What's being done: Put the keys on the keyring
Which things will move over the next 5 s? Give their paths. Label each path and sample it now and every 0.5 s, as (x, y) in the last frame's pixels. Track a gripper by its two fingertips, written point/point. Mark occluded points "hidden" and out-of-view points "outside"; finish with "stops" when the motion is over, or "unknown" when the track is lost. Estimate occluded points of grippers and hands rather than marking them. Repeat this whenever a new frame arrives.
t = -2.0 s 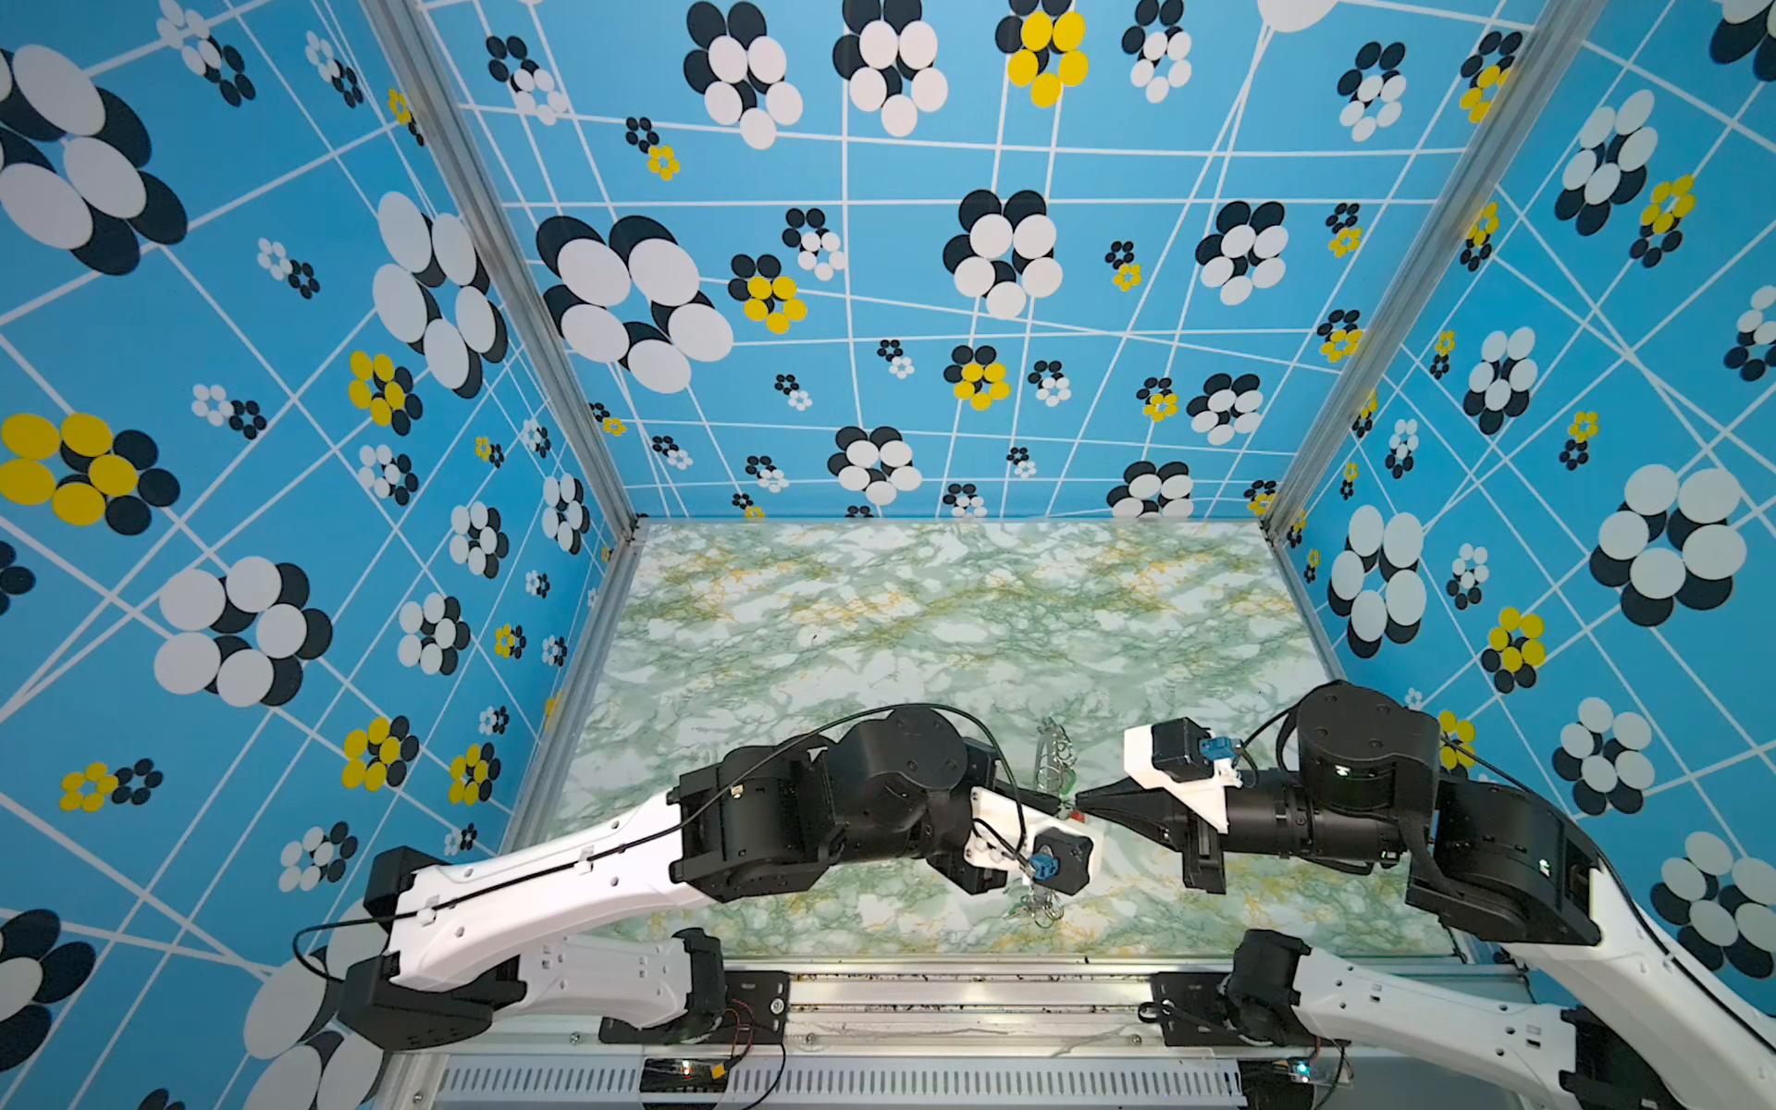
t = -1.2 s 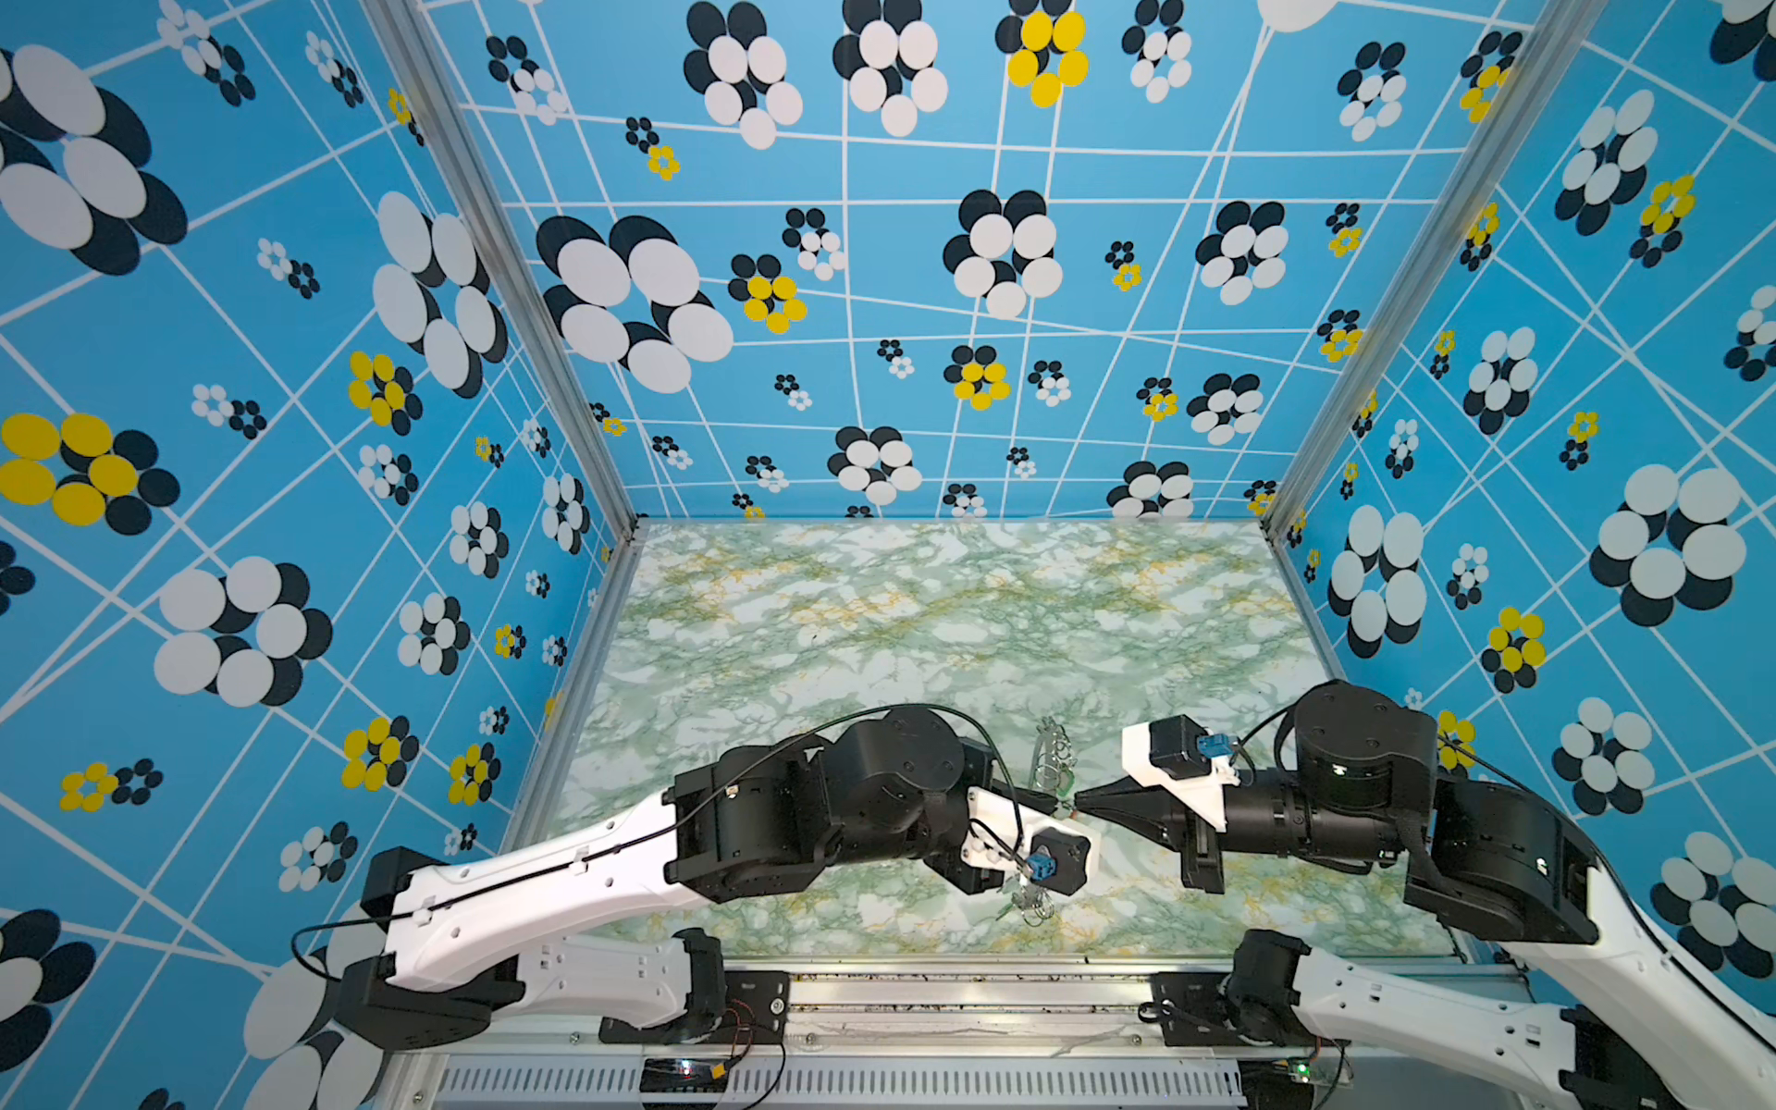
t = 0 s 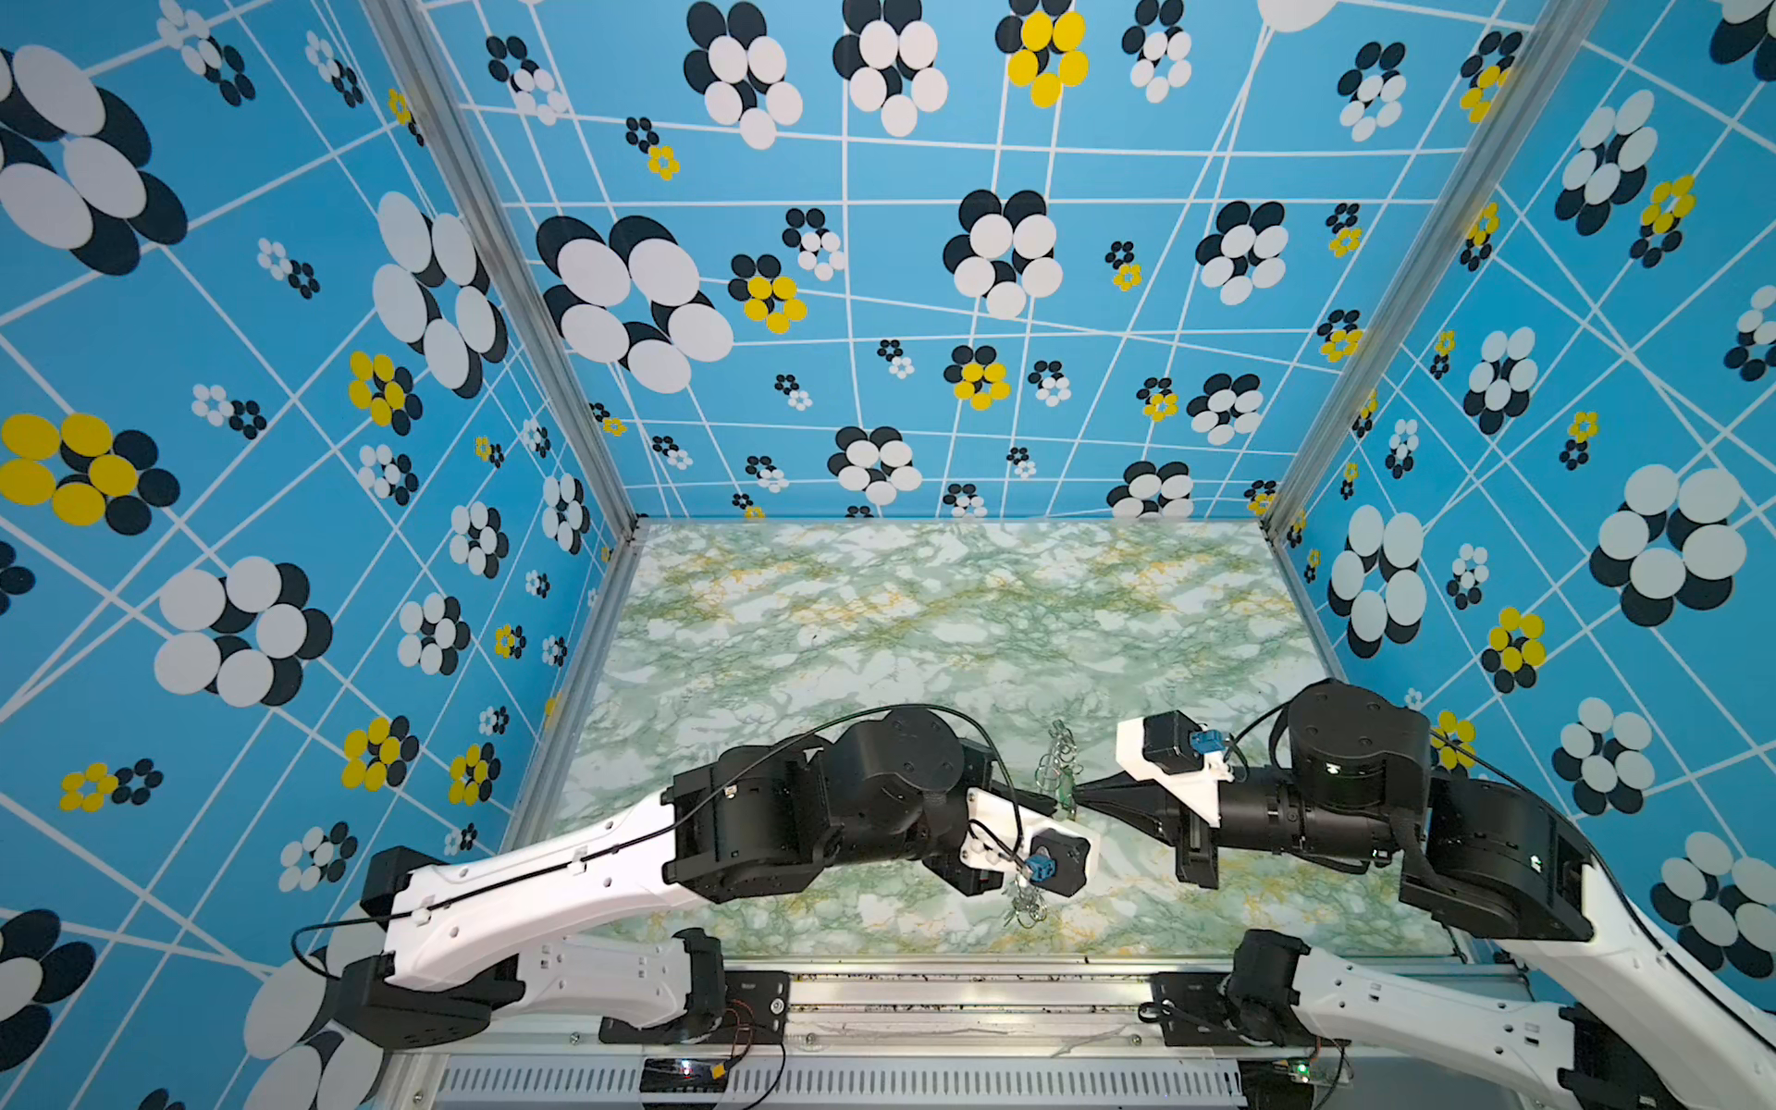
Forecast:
metal keyring holder with rings: (1041, 821) (1041, 830) (1027, 835) (990, 828) (949, 816) (968, 819) (963, 819) (948, 816) stops
red-headed key: (1068, 810) (1079, 810) (1066, 799) (1048, 849) (1038, 880) (1038, 869) (1010, 855) stops
robot's left gripper: (1053, 805)/(1053, 808) (1052, 814)/(1052, 816) (1027, 809)/(1026, 812) (965, 811)/(966, 813) (958, 802)/(958, 804) stops
robot's right gripper: (1075, 794)/(1075, 794) (1070, 786)/(1070, 786) (1082, 778)/(1082, 778) (1060, 844)/(1060, 844) (1043, 851)/(1049, 851) (1050, 856)/(1074, 858) (991, 865)/(1021, 869) (1020, 840)/(1046, 839) (1026, 845)/(1050, 847) (1020, 824)/(1045, 825) (1032, 842)/(1050, 845)

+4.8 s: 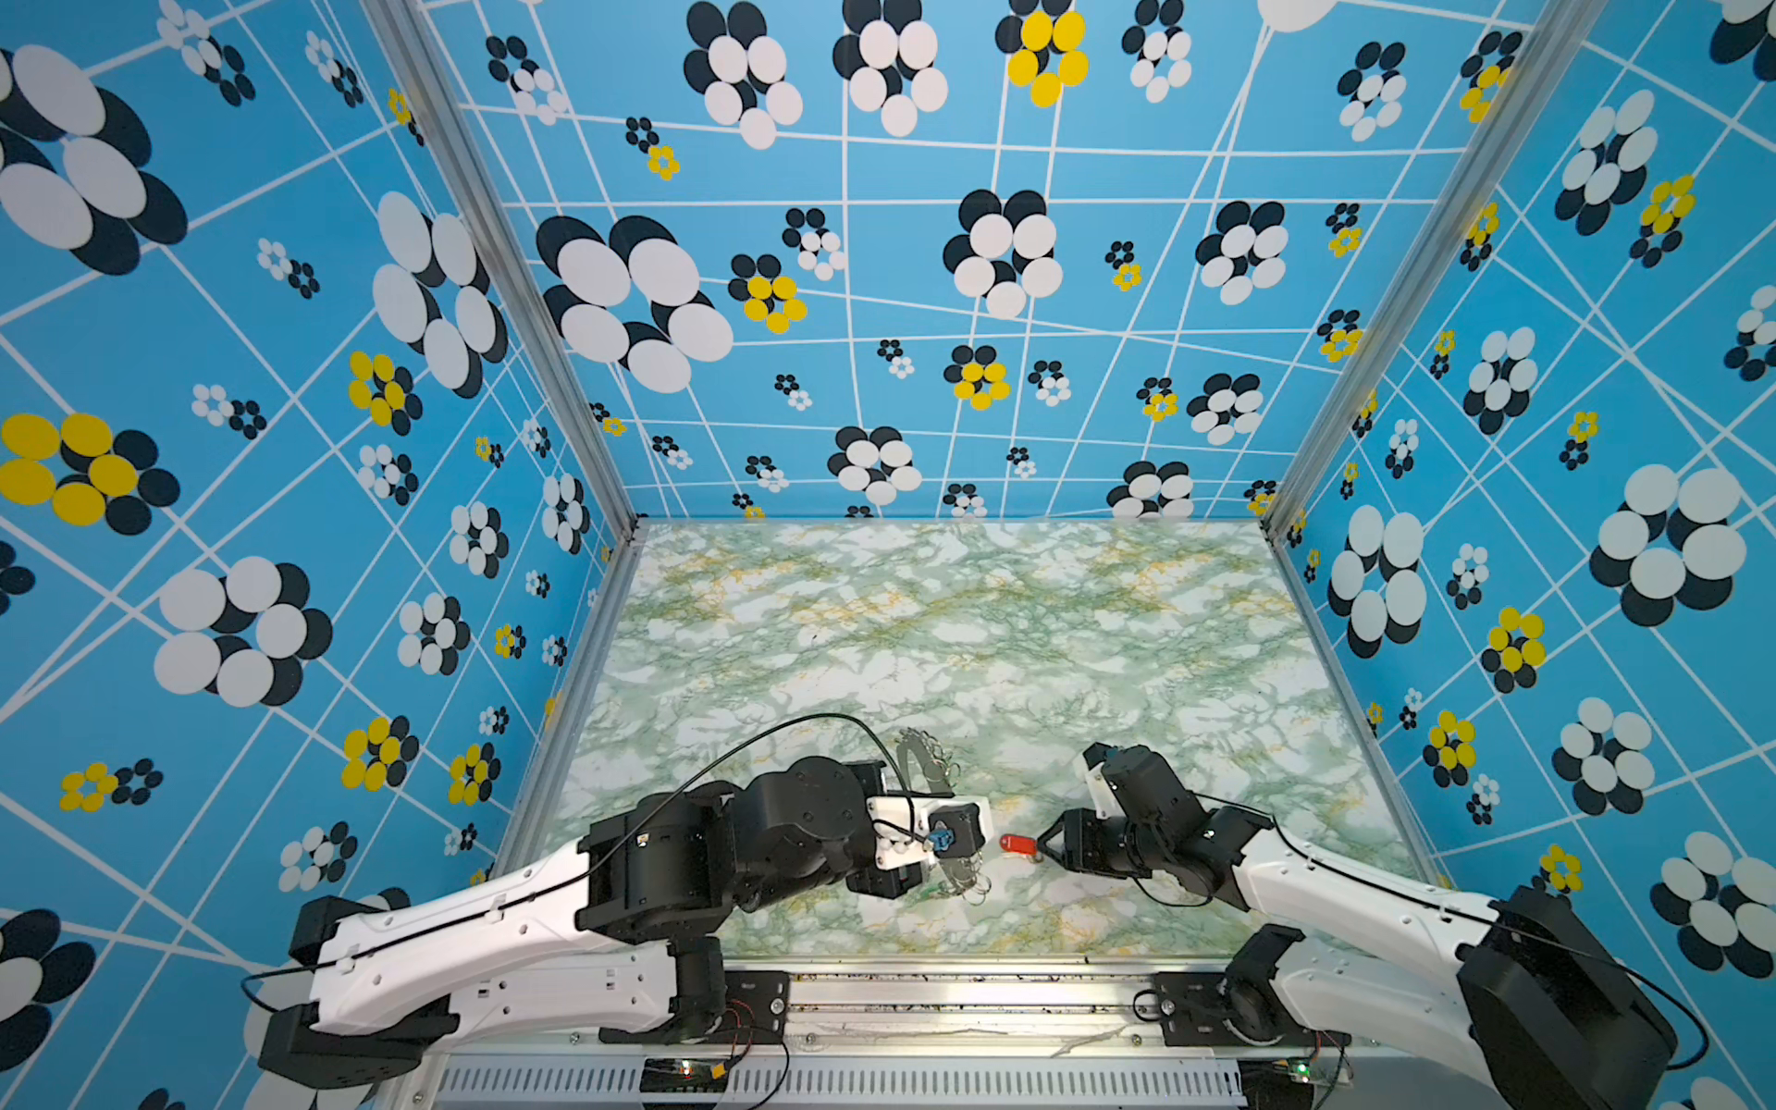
metal keyring holder with rings: (941, 813) (946, 819) (941, 818) (936, 817) (932, 819) (921, 817) (917, 814) (922, 821) (919, 827) (909, 827) (903, 827)
red-headed key: (1021, 844) (1018, 846) (1033, 871) (1048, 896) (1068, 917) (1054, 894) stops
robot's left gripper: (951, 797)/(951, 799) (954, 793)/(955, 795) (955, 791)/(956, 794) (950, 792)/(951, 794) (937, 792)/(938, 794) (923, 795)/(923, 798) (919, 797)/(920, 799) (921, 802)/(921, 805) (914, 804)/(915, 806) stops
robot's right gripper: (1039, 845)/(1063, 849) (1033, 847)/(1043, 849) (1042, 851)/(1042, 851) (1057, 859)/(1057, 859) (1075, 914)/(1075, 914) (1034, 882)/(1035, 882) (1019, 846)/(1042, 846) (1033, 864)/(1049, 869) (1029, 875)/(1043, 880) stops

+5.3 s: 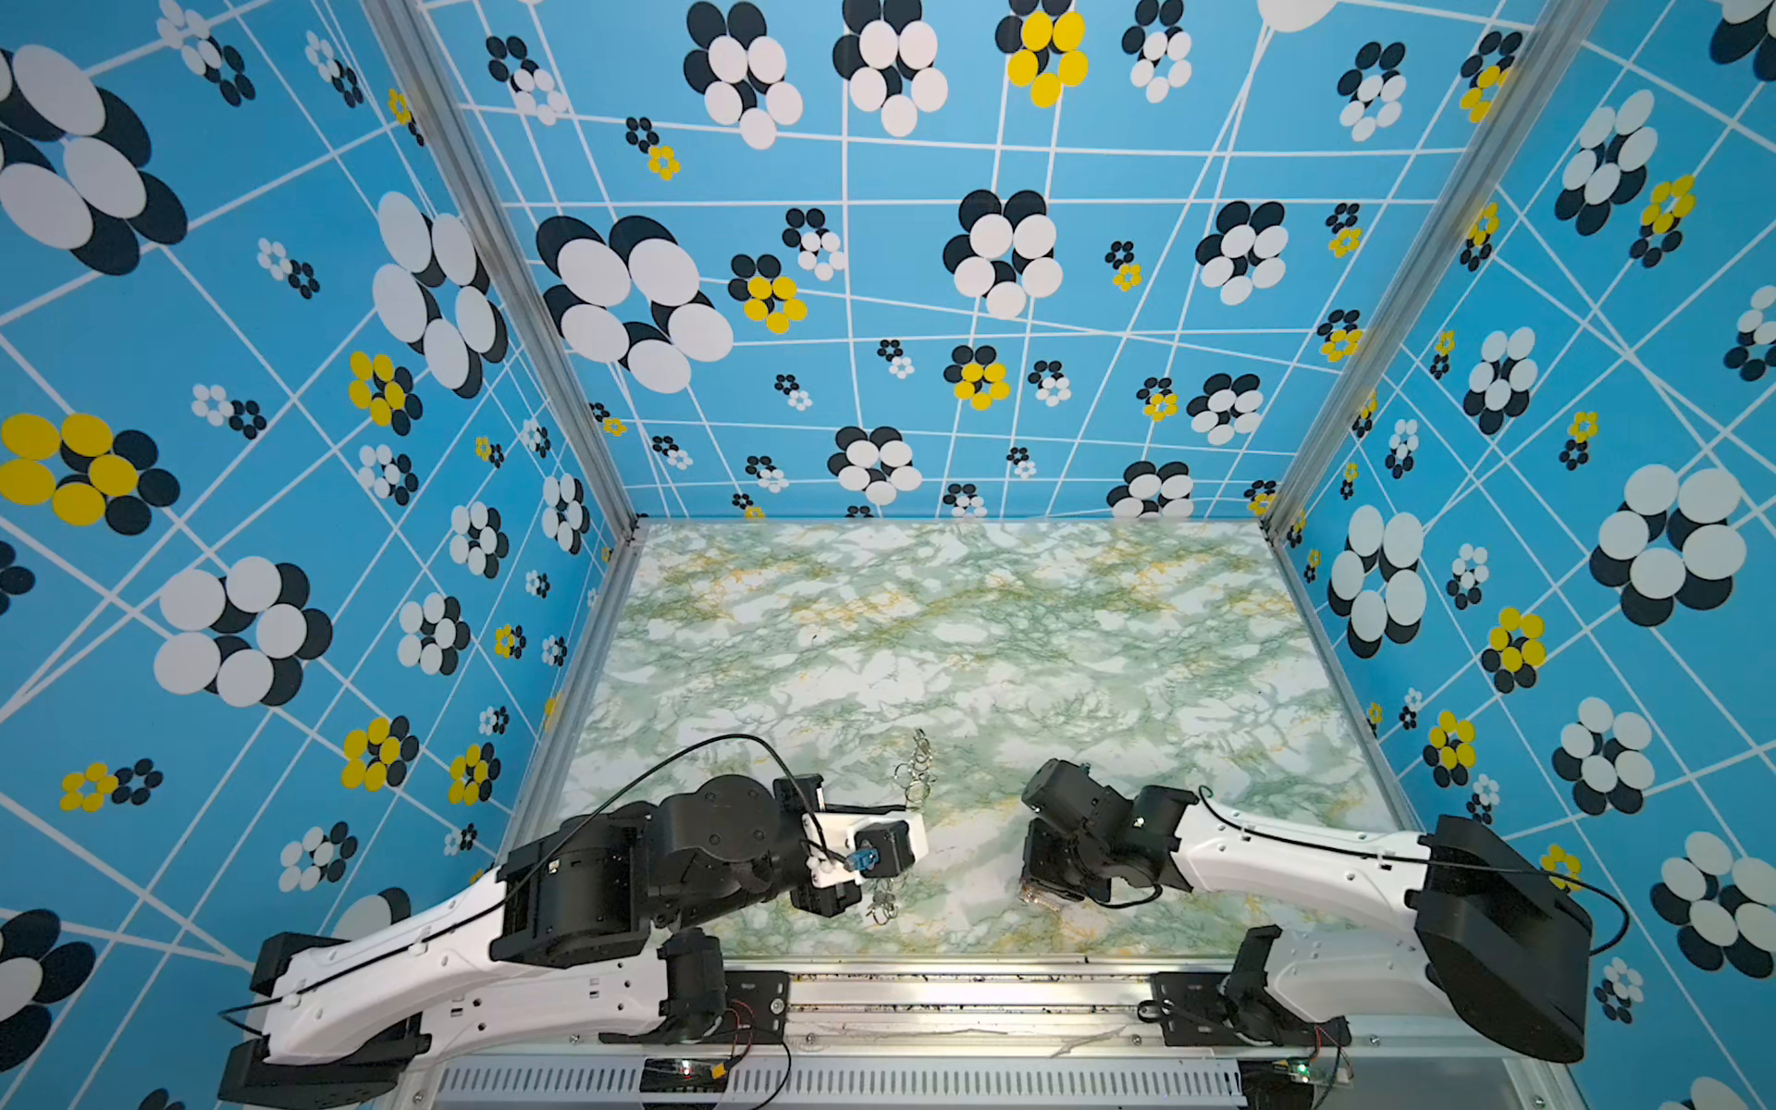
metal keyring holder with rings: (899, 827) (902, 829) (906, 832) (919, 824) (960, 835) (993, 844) (1007, 847) stops
red-headed key: (1041, 891) (1037, 885) (1034, 879) (1005, 855) (1024, 841) (1049, 830) (1055, 839) stops
robot's left gripper: (904, 810)/(904, 812) (902, 809)/(903, 812) (901, 809)/(901, 812) (926, 812)/(927, 814) (965, 815)/(965, 818) (993, 827)/(994, 829) (1022, 833)/(1022, 835) stops
robot's right gripper: (1024, 874)/(1034, 877) (1024, 876)/(1031, 878) (1026, 874)/(1026, 874) (1015, 841)/(1015, 841) (1037, 830)/(1038, 830) (1061, 818)/(1061, 818) stops

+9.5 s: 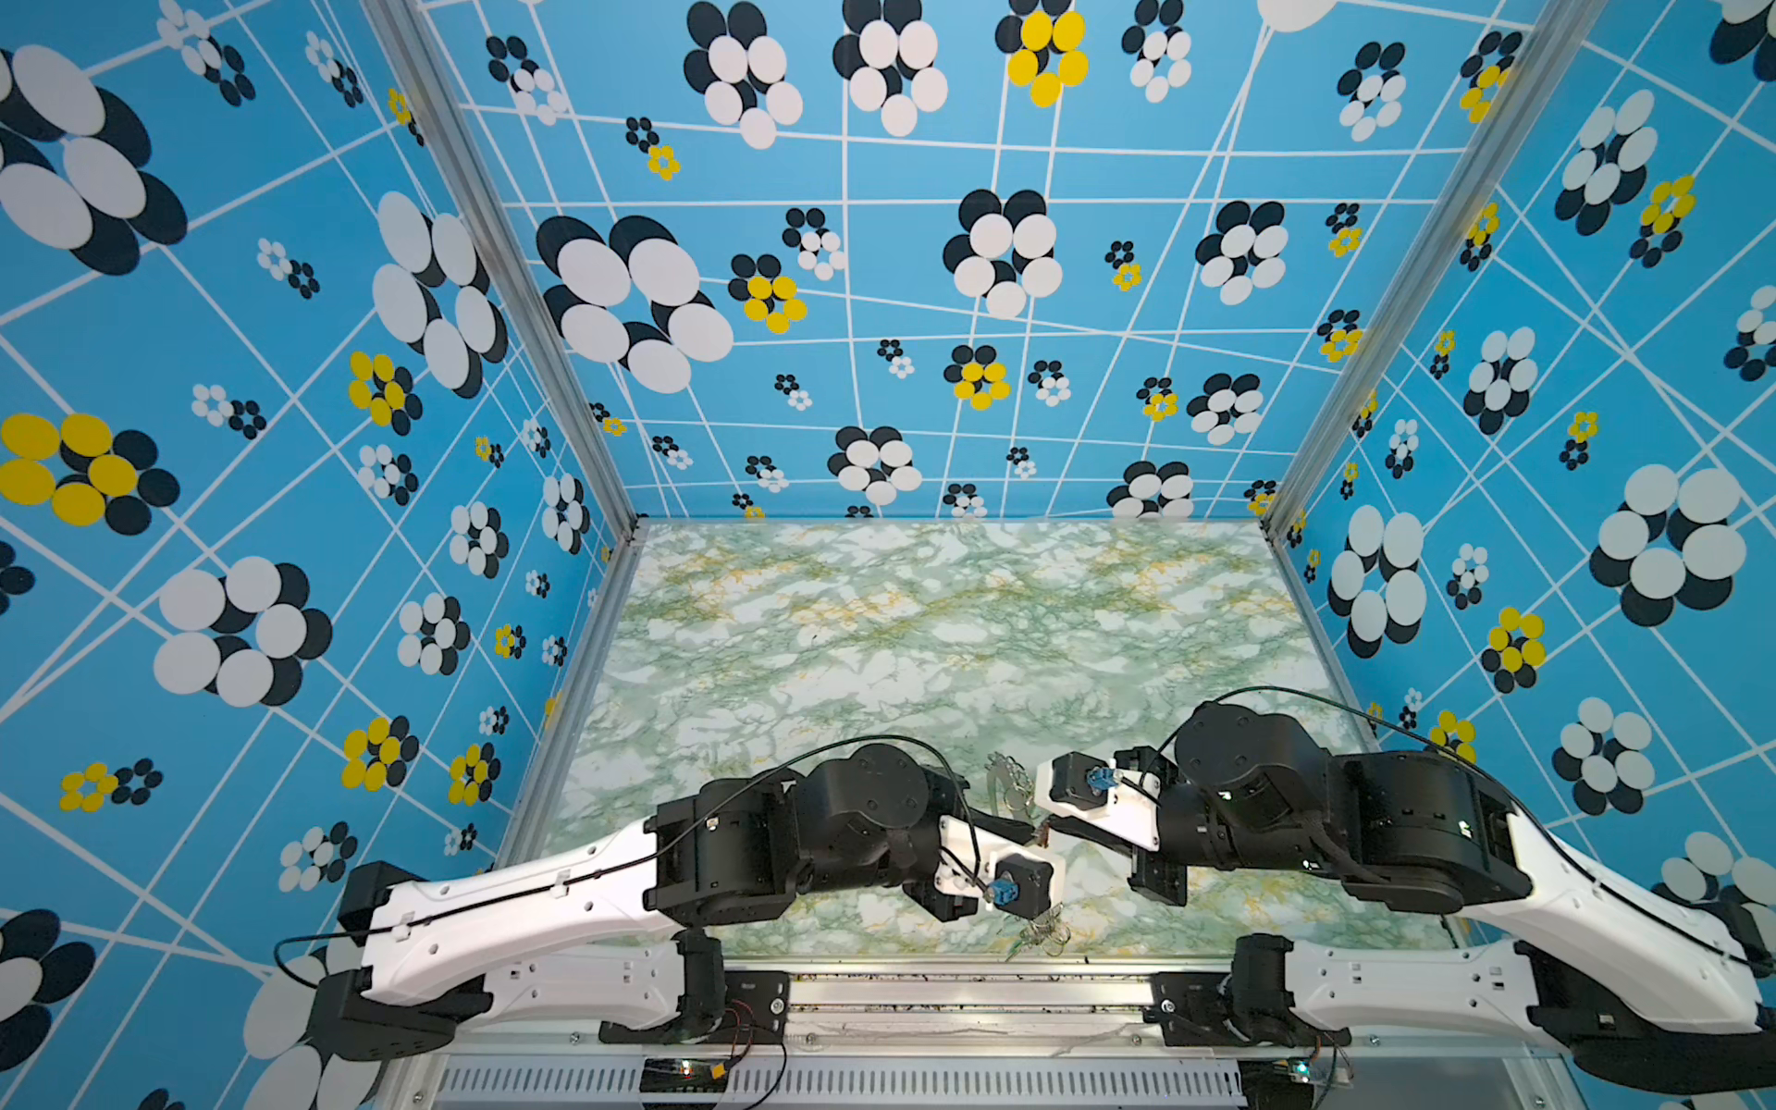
robot's right gripper: (1054, 824)/(1054, 823) (1058, 826)/(1058, 826) (1055, 828)/(1055, 828) (1053, 824)/(1053, 824) (1070, 818)/(1070, 818) (1055, 831)/(1055, 830) (1051, 840)/(1051, 839) (1051, 844)/(1051, 844) (1046, 854)/(1046, 853) stops

